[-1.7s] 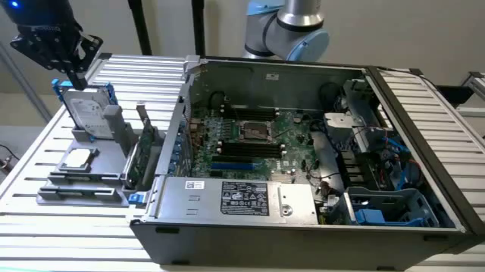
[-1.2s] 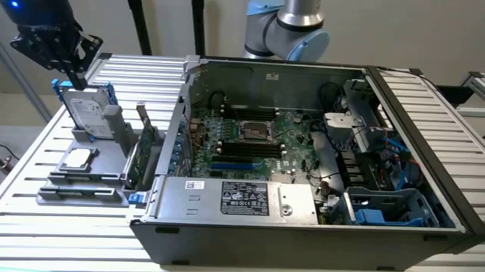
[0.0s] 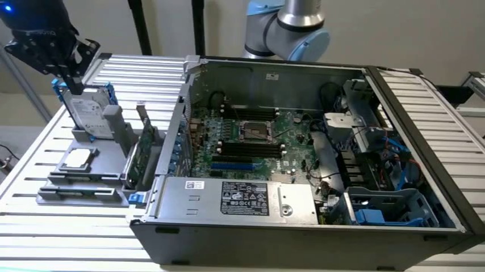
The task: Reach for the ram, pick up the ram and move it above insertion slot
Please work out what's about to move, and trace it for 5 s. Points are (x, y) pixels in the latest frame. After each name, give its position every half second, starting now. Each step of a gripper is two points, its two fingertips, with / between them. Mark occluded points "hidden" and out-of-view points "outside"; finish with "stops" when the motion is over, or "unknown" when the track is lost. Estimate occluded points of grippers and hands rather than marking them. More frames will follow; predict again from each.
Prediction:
gripper: (81, 91)/(81, 91) (76, 100)/(75, 100) (70, 109)/(70, 109) (64, 120)/(64, 120) (61, 126)/(60, 126) stops

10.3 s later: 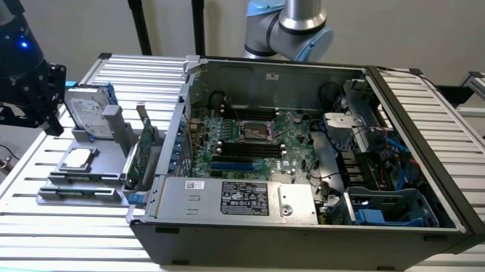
gripper: (57, 134)/(57, 134) (61, 130)/(53, 139) (63, 133)/(53, 145) (64, 138)/(53, 151) (64, 143)/(54, 156) (65, 148)/(55, 161) (67, 152)/(57, 165) (69, 155)/(59, 168) (69, 159)/(60, 172) (70, 163)/(61, 176) (71, 167)/(62, 179)

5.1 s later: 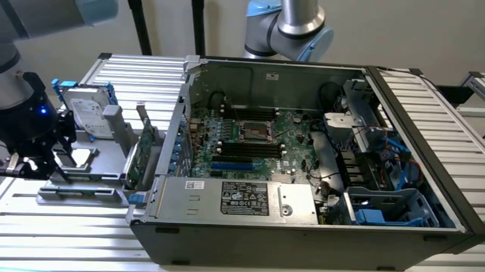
gripper: (71, 167)/(63, 180) (72, 171)/(64, 184) (74, 175)/(67, 188) (76, 178)/(69, 190) (77, 180)/(71, 193) (79, 183)/(73, 195) (81, 185)/(76, 198) (83, 186)/(78, 199) stops

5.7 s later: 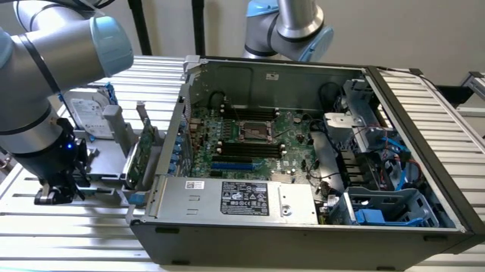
green RAM stick: (78, 192) (78, 192) (78, 192) (78, 192) (78, 192) (77, 191) (77, 191) (76, 189) (75, 188) (74, 185) (72, 181)
gripper: (85, 189)/(80, 201) (85, 189)/(80, 201) (83, 194)/(81, 196) (82, 194)/(82, 196) (82, 194)/(81, 196) (81, 194)/(81, 196) (81, 193)/(80, 195) (81, 192)/(80, 194) (80, 191)/(79, 192) (80, 189)/(79, 191) (79, 187)/(78, 189)

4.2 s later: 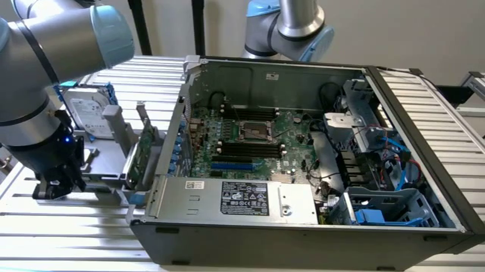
green RAM stick: (74, 187) (73, 183) (72, 179) (71, 175) (70, 172) (71, 164) (72, 156) (74, 147) (78, 138) (84, 129) (96, 121)
gripper: (80, 190)/(79, 192) (79, 188)/(79, 190) (78, 185)/(77, 187) (75, 180)/(74, 181) (74, 173)/(73, 174) (75, 165)/(74, 167) (77, 157)/(76, 159) (80, 148)/(79, 150) (84, 139)/(83, 141) (93, 129)/(93, 131) (107, 122)/(106, 124)

